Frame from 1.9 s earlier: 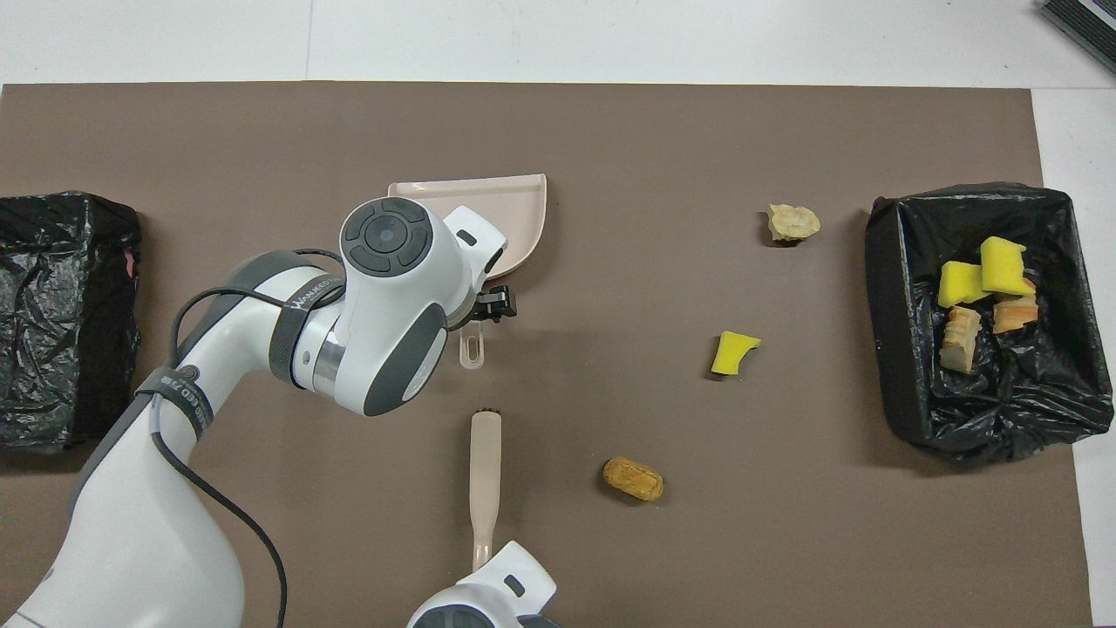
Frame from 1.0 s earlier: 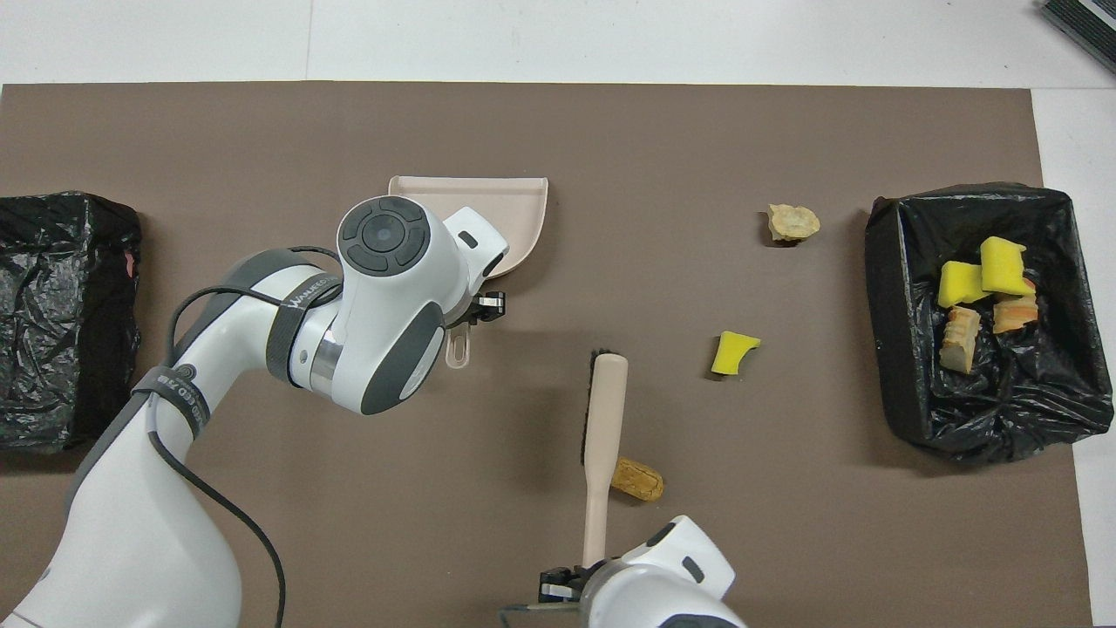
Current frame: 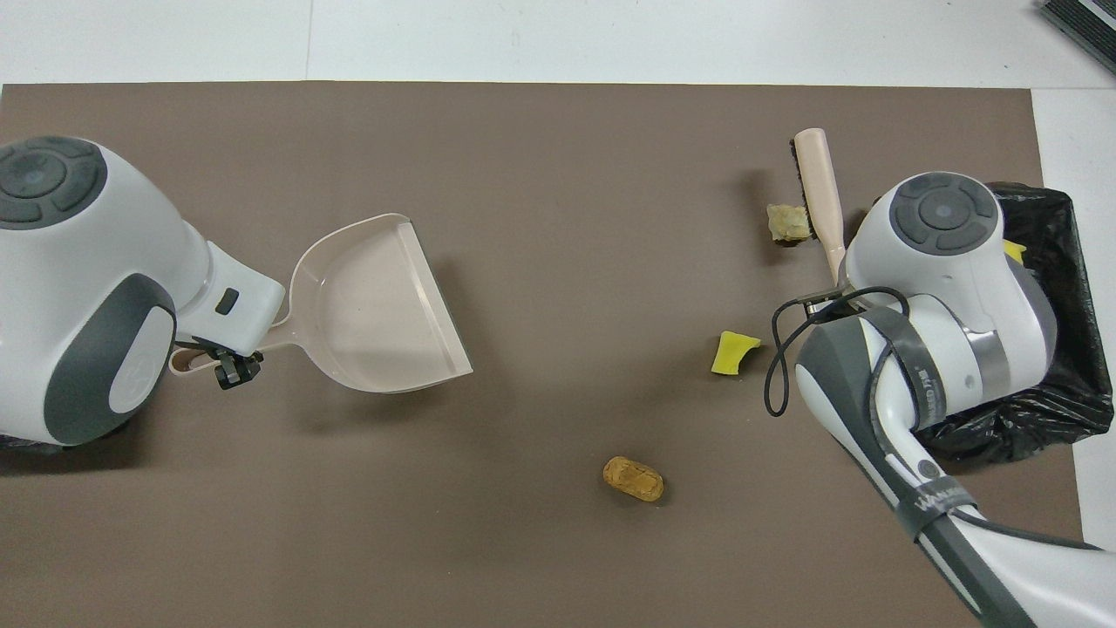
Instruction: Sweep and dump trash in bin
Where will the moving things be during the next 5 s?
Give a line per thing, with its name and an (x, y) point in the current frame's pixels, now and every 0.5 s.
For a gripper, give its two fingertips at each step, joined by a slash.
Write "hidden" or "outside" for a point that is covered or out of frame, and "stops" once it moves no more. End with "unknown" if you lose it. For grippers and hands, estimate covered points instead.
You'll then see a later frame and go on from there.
beige dustpan: (359, 316) (364, 357) (376, 368) (382, 358) stops
beige hand brush: (825, 218) (847, 223) (825, 230) (791, 244) (695, 294) (756, 340) (769, 380) (713, 351) (644, 325) (649, 340) (659, 375)
pale crumpled food scrap: (792, 223) (792, 223) (783, 223) (752, 225) (629, 248) stops
yellow sponge piece: (734, 352) (734, 352) (734, 352) (734, 352) hidden (735, 354) (729, 350) (691, 332) (621, 308) (633, 304) (649, 302)
robot's left gripper: (250, 358)/(242, 335) (259, 401)/(252, 378) (279, 410)/(272, 389) (287, 406)/(279, 385) (288, 402)/(280, 381) (285, 400)/(278, 379) (284, 401)/(279, 379) (284, 401)/(279, 379) (284, 401)/(279, 380) (290, 404)/(283, 383) (294, 409)/(288, 388)
robot's right gripper: (860, 314)/(838, 318) (896, 306)/(876, 313) (854, 319)/(835, 326) (710, 367)/(691, 370) (714, 378)/(693, 379) (782, 447)/(760, 446) (784, 492)/(764, 489) (710, 435)/(691, 431) (618, 414)/(599, 410) (638, 453)/(618, 444) (616, 500)/(598, 487)

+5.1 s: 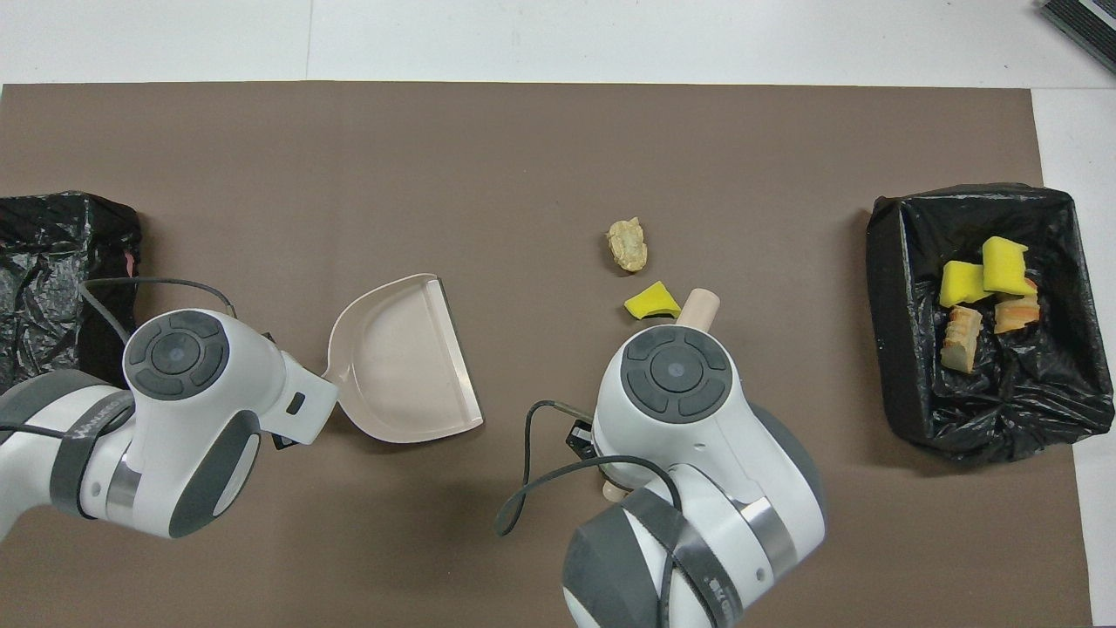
beige hand brush: (661, 384) (649, 481) (629, 465) (609, 449) (609, 377) (606, 312) (650, 248) (697, 234) (650, 253) (554, 295) (497, 341)
pale crumpled food scrap: (626, 244) (626, 244) (626, 244) (626, 244) (621, 233) (615, 219) (614, 216) (614, 216) (606, 218) (506, 240) (462, 258)
yellow sponge piece: (652, 302) (652, 302) (652, 302) (652, 302) (649, 279) (646, 251) (638, 246) (641, 246) (618, 254) (517, 294) (458, 336)
brown oblong nugget: hidden hidden hidden (595, 412) (576, 393) (562, 381) (560, 379) (560, 379) (560, 379) hidden hidden
robot's right gripper: (611, 515)/(593, 502) (567, 622)/(551, 603) (526, 626)/(515, 607) (540, 531)/(528, 516) (553, 424)/(539, 411) (556, 389)/(539, 378) (649, 341)/(630, 339) (729, 324)/(711, 327) (678, 339)/(660, 343) (574, 394)/(556, 399) (505, 476)/(487, 484)

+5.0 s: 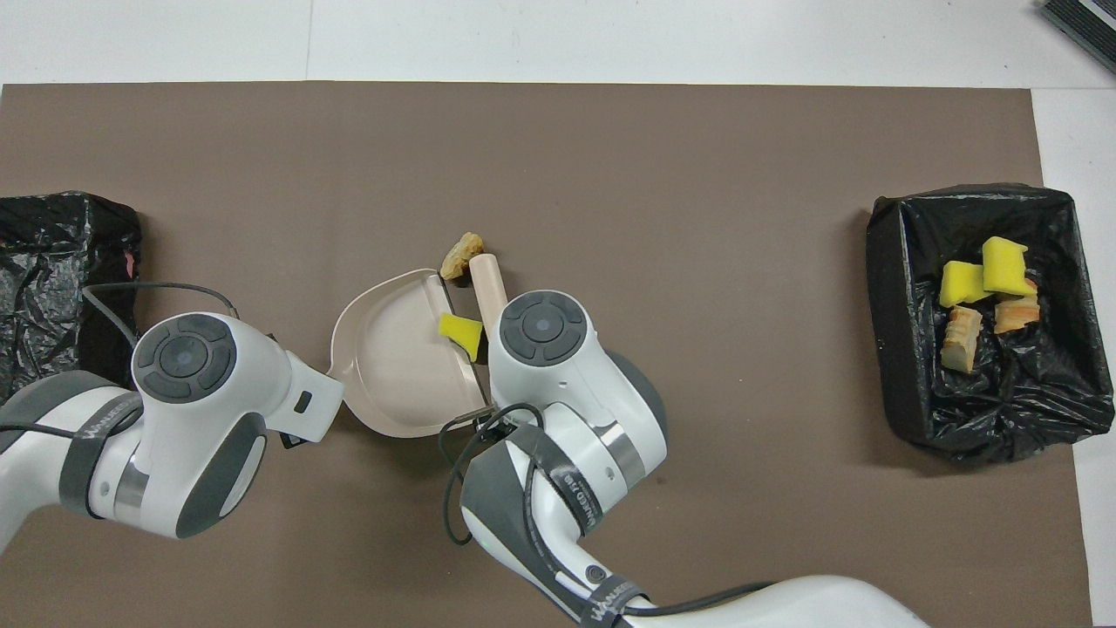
beige dustpan: (392, 358) (386, 349) (382, 343) (381, 341) (381, 340) (387, 347) (407, 370) (415, 377) (415, 377) (415, 376) (412, 365)
beige hand brush: (499, 338) (465, 387) (500, 341) (486, 320) (447, 375) (497, 353) (591, 340) (616, 405) (597, 409) (488, 434) (480, 425)
pale crumpled food scrap: (462, 256) (453, 284) (452, 283) (443, 288) (374, 336) (376, 350) (393, 370) (401, 375) (401, 375) (401, 374) (401, 365)
yellow sponge piece: (460, 333) (419, 380) (413, 381) (415, 379) hidden (388, 387) (399, 410) (406, 415) (406, 415) (407, 414) (411, 404)
brown oblong nugget: hidden (560, 379) hidden hidden (560, 379) (560, 379) (560, 379) (560, 379) (551, 379) (452, 383) (458, 368)
robot's left gripper: (300, 405)/(290, 386) (300, 406)/(290, 386) (302, 405)/(290, 387) (302, 405)/(290, 387) (302, 405)/(290, 387) (301, 405)/(292, 385) (313, 413)/(307, 392) (317, 414)/(312, 393) stops
robot's right gripper: (509, 470)/(490, 477) (485, 519)/(465, 526) (547, 411)/(529, 416) (536, 388)/(518, 394) (488, 479)/(470, 488) (551, 447)/(531, 453) (646, 445)/(624, 446) (628, 502)/(608, 501) (558, 508)/(539, 509) (497, 543)/(477, 544) (487, 533)/(467, 534)

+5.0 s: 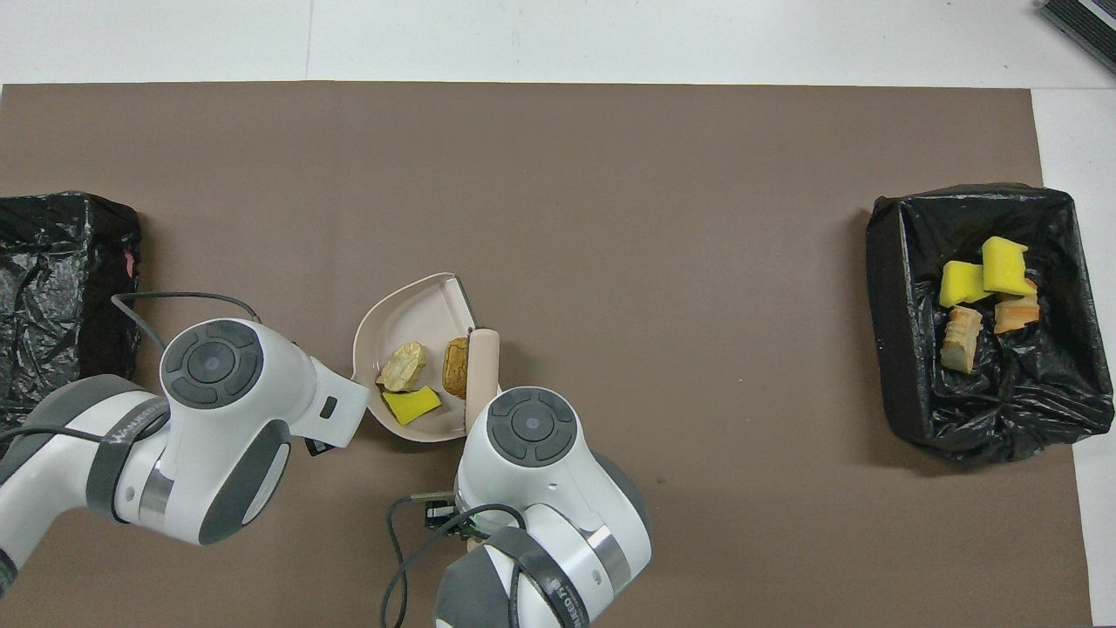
beige dustpan: (412, 365) (410, 352) (360, 315) (317, 280) (116, 226) (22, 255) (7, 293) hidden hidden hidden hidden
beige hand brush: (480, 424) (516, 415) (557, 439) (539, 468) (521, 516) stops
pale crumpled food scrap: (401, 365) (399, 352) (350, 318) (308, 289) (103, 240) (2, 246) hidden hidden (3, 328) (17, 329) (24, 330)
yellow sponge piece: (412, 403) (412, 393) (365, 356) (325, 327) (131, 278) (31, 286) hidden hidden hidden hidden hidden
brown oblong nugget: (459, 366) (457, 351) (409, 309) (369, 273) (159, 214) (34, 250) (0, 293) hidden (24, 361) (30, 363) (33, 365)
robot's left gripper: (324, 414)/(316, 393) (322, 405)/(313, 386) (269, 379)/(257, 360) (159, 337)/(142, 318) outside outside outside outside outside outside outside
robot's right gripper: (488, 531)/(467, 532) (528, 527)/(507, 527) (570, 553)/(548, 553) (531, 626)/outside outside (538, 625)/(519, 626) (539, 621)/(520, 622) (539, 613)/(510, 613) (555, 552)/(503, 546) (630, 475)/(558, 452) (778, 407)/(698, 387)

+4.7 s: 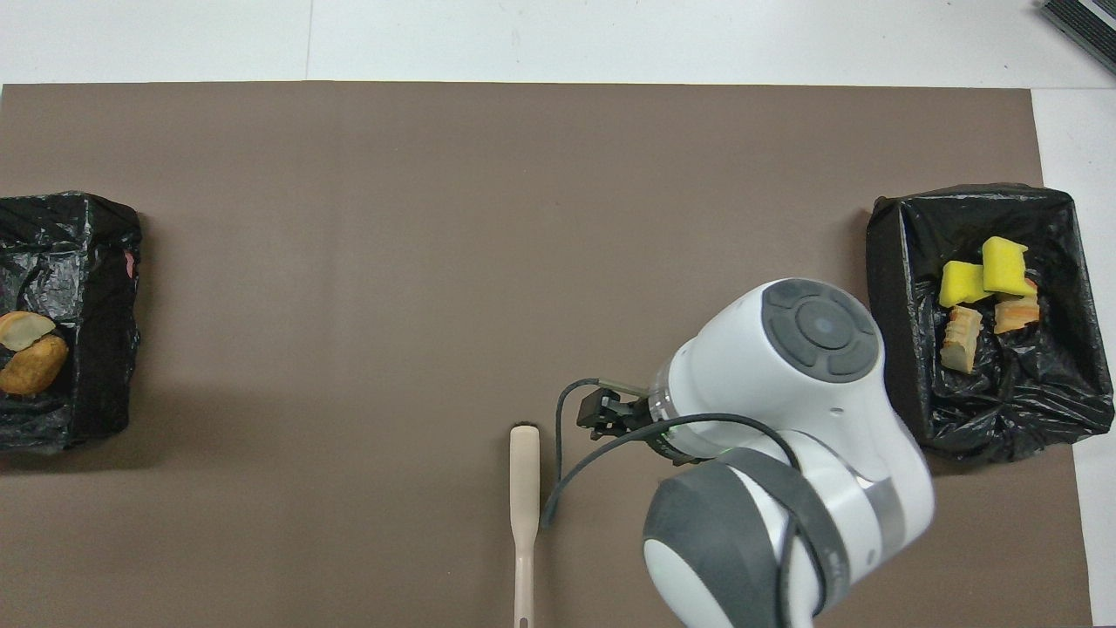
beige dustpan: hidden hidden hidden hidden (91, 218) (324, 194) (440, 199) (507, 220) (530, 256) (535, 269) (530, 274)
robot's left gripper: outside outside outside outside outside (261, 290)/(239, 273) (468, 296)/(445, 291) (515, 318)/(493, 317) (531, 354)/(510, 351) (531, 355)/(510, 353) (538, 343)/(484, 346)
robot's right gripper: (670, 456)/(596, 433) (863, 381)/(779, 360) (939, 346)/(848, 326) (968, 333)/(874, 313) (1021, 305)/(922, 285) (1042, 284)/(941, 265) (1052, 285)/(951, 265) (1073, 286)/(972, 266) stops

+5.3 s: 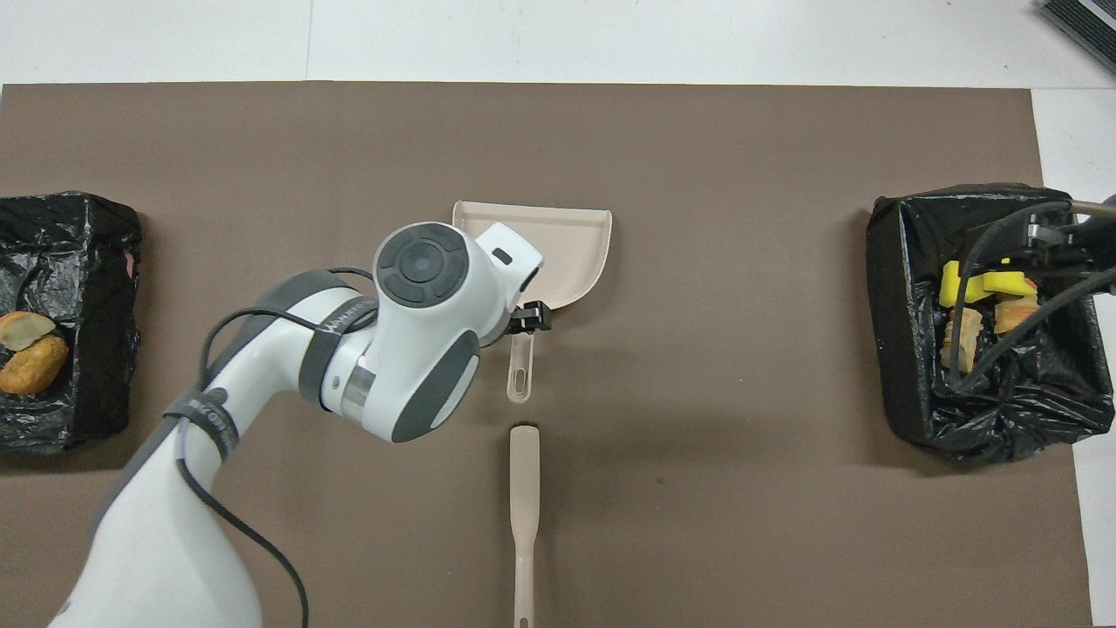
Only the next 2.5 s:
robot's left gripper: (470, 293)/(402, 306) (314, 287)/(233, 290) (203, 298)/(108, 297) (137, 336)/(36, 334) (134, 340)/(32, 338) (128, 331)/(23, 328)

